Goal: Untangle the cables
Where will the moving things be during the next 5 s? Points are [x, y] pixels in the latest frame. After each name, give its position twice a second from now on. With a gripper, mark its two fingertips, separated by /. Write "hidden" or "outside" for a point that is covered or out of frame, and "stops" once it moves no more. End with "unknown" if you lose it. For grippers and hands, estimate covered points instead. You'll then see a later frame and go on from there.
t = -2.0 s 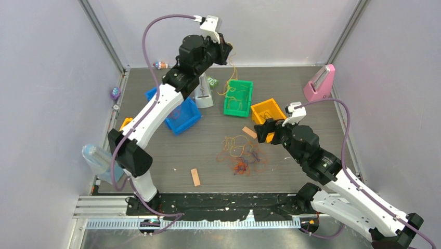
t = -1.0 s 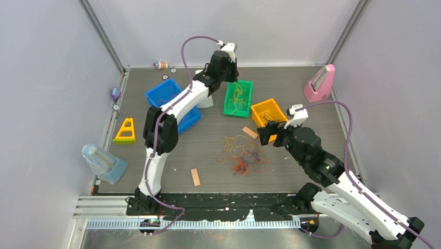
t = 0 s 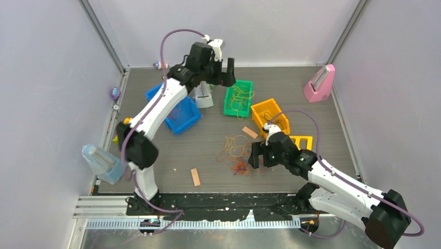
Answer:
yellow cable: [235, 145] [235, 145] [235, 145] [235, 145] [238, 129] [236, 102] [236, 95] [239, 99] [241, 104] [242, 108] [242, 108]
orange cable: [251, 160] [251, 160] [251, 160] [251, 160] [249, 166] [250, 169] [252, 174] stops
dark purple cable: [249, 159] [249, 159] [249, 159] [248, 162] [246, 166] [246, 169] [247, 173] [250, 174] [254, 174] [257, 174] [259, 174]
robot's left gripper: [217, 78]/[237, 81] [207, 142]/[222, 149] [237, 139]/[249, 147] [245, 147]/[245, 148] [229, 111]/[229, 111] [224, 56]/[224, 56] [222, 47]/[222, 47] [234, 57]/[235, 57] [245, 77]/[245, 77] [243, 85]/[245, 85] [232, 80]/[247, 81]
robot's right gripper: [249, 162]/[266, 158] [247, 164]/[261, 161] [255, 156]/[269, 154] [250, 160]/[264, 158] [258, 160]/[258, 160] [261, 166]/[262, 166] [262, 171]/[263, 171] [263, 175]/[264, 175] [263, 174]/[263, 174] [256, 157]/[272, 156] [249, 152]/[264, 149]

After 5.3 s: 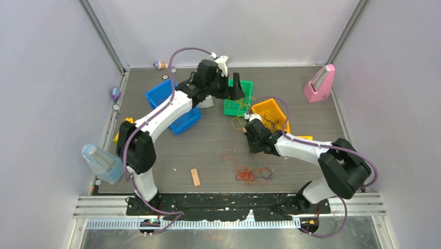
yellow cable: [242, 108] [242, 108] [242, 108] [243, 108] [242, 94] [241, 88] [242, 93] stops
dark purple cable: [259, 174] [259, 174] [259, 174] [259, 174] [258, 177] [258, 180] [260, 180] stops
robot's left gripper: [229, 93]/[245, 95] [230, 114]/[245, 116] [230, 119]/[243, 121] [238, 117]/[238, 117] [240, 77]/[240, 77] [233, 87]/[234, 87] [231, 95]/[239, 96] [213, 87]/[233, 91] [204, 138]/[222, 143] [208, 151]/[225, 155] [221, 157]/[236, 159]
robot's right gripper: [252, 148]/[252, 148] [251, 144]/[252, 144] [253, 145]/[253, 144] [254, 144]/[255, 144] [258, 156]/[259, 156] [262, 169]/[263, 169] [263, 170]/[264, 170] [250, 167]/[267, 164] [249, 167]/[264, 163] [245, 178]/[254, 174] [247, 178]/[248, 178]

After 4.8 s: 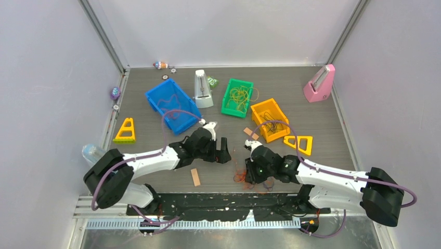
orange cable: [240, 171] [241, 170] [246, 166] [248, 165] [249, 165] [249, 165] [234, 157] [218, 153] [215, 151] [189, 141] [148, 143]
orange cable: [255, 181] [256, 180] [260, 177] [261, 176] [261, 176] [261, 176] [253, 168] [234, 162] [236, 161] [247, 148] [298, 162]
dark purple cable: [263, 182] [264, 182] [269, 181] [269, 180] [269, 180] [268, 179] [253, 168] [229, 164] [228, 162] [219, 147] [163, 154]
robot's left gripper: [214, 155]/[230, 157] [231, 159]/[238, 159] [216, 132]/[216, 132] [218, 150]/[236, 149] [230, 153]/[246, 156] [235, 160]/[235, 160] [203, 140]/[203, 140] [195, 138]/[196, 138] [192, 137]/[193, 137] [150, 127]/[151, 126] [126, 127]/[126, 127]
robot's right gripper: [246, 180]/[249, 179] [247, 177]/[248, 177] [258, 169]/[259, 169] [258, 169]/[258, 169] [256, 168]/[257, 168] [255, 167]/[256, 167] [260, 167]/[262, 167] [247, 169]/[263, 164] [251, 161]/[260, 159] [291, 143]/[292, 143] [325, 142]/[325, 143]

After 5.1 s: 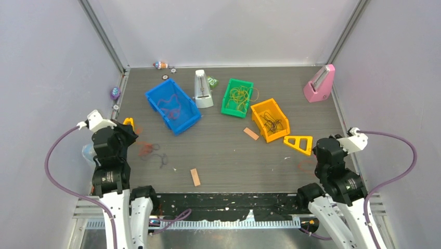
orange cable: [143, 144] [157, 138] [155, 139] [155, 139] [156, 140] [164, 139] [197, 135] [197, 116] [191, 95] [195, 97] [200, 97]
orange cable: [303, 164] [257, 136] [214, 133] [185, 104] [176, 104] [176, 111] stops
dark purple cable: [157, 155] [156, 156] [157, 159] [158, 159] [158, 159] [165, 158] [207, 154] [205, 138] [206, 124] [202, 128] [202, 118]
robot's left gripper: [130, 125]/[130, 125] [138, 124]/[138, 124] [137, 123]/[138, 123] [137, 121]/[138, 121] [139, 120]/[139, 120] [152, 117]/[152, 117] [181, 106]/[181, 106] [193, 82]/[194, 82] [181, 62]/[182, 62] [196, 63]/[196, 63] [194, 60]/[195, 61]
robot's right gripper: [324, 141]/[324, 141] [283, 113]/[283, 113] [219, 91]/[219, 91] [180, 59]/[180, 58] [165, 82]/[166, 81] [175, 115]/[187, 104] [209, 151]/[216, 136] [208, 154]/[210, 149] [209, 154]/[218, 139] [192, 146]/[200, 129] [188, 133]/[201, 119]

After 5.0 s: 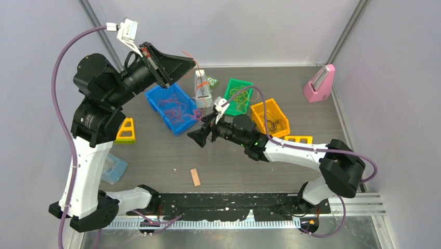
orange cable: [199, 97] [205, 95] [203, 99] [198, 107] [195, 111] [201, 117] [202, 123] [199, 119] [197, 116] stops
dark purple cable: [201, 118] [211, 114] [227, 126] [240, 138] [246, 142] [247, 142] [234, 138] [222, 125] [214, 111] stops
robot's left gripper: [194, 61]/[195, 61] [193, 57]/[193, 57] [163, 38]/[164, 38] [133, 58]/[133, 57] [128, 59]/[128, 58] [153, 71]/[154, 71] [167, 91]/[168, 90] [163, 100]/[178, 91] [183, 123]/[199, 128] [202, 121]/[214, 136] [211, 120]/[212, 120]
robot's right gripper: [188, 134]/[200, 119] [203, 128]/[206, 125] [229, 144]/[229, 144] [259, 152]/[260, 152] [266, 158]/[267, 158] [255, 155]/[256, 155] [240, 142]/[240, 142] [222, 122]/[223, 121] [212, 112]/[213, 112] stops

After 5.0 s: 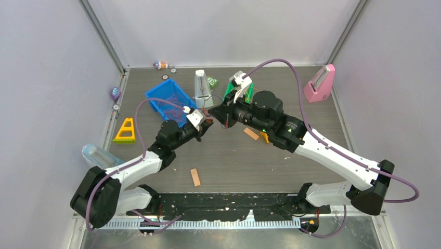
orange cable: [196, 114] [188, 111] [176, 109] stops
dark purple cable: [215, 109] [226, 107] [297, 116] [280, 118] [277, 115] [274, 118] [272, 122] stops
robot's left gripper: [212, 121]/[213, 121] [173, 103]/[174, 103] [167, 92]/[167, 92] [159, 94]/[173, 93] [155, 93]/[173, 92] [158, 101]/[179, 101] [159, 122]/[180, 121] [159, 129]/[179, 127] [156, 131]/[176, 130] [152, 133]/[172, 133] [144, 135]/[165, 133]
robot's right gripper: [209, 111]/[210, 110] [256, 121]/[257, 121] [282, 126]/[283, 126] [276, 120]/[277, 120] [275, 113]/[276, 113] [272, 115]/[272, 115] [269, 118]/[269, 118] [263, 117]/[278, 117] [268, 110]/[289, 111] [278, 121]/[298, 121] [287, 129]/[306, 130]

